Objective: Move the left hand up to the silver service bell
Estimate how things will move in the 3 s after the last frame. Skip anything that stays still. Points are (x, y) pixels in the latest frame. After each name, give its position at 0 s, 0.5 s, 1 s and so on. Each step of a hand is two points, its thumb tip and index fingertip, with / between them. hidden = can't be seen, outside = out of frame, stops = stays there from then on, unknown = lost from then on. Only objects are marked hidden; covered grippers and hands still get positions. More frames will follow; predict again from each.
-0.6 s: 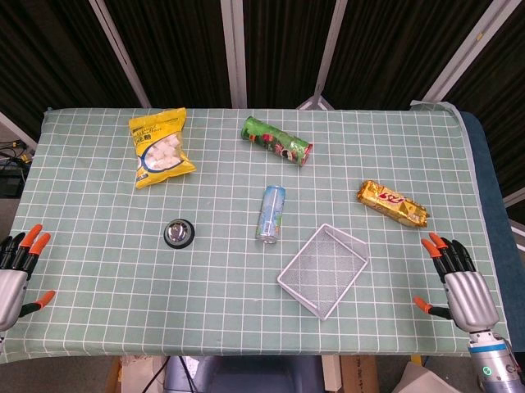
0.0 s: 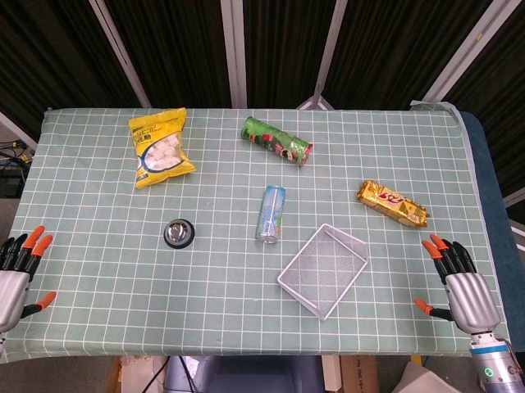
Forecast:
left robot hand: (54, 294)/(51, 237) (64, 287)/(64, 231) (114, 253)/(129, 216) (162, 251)/(181, 219) (167, 254)/(185, 222) (173, 252)/(190, 219) (177, 246)/(194, 212)

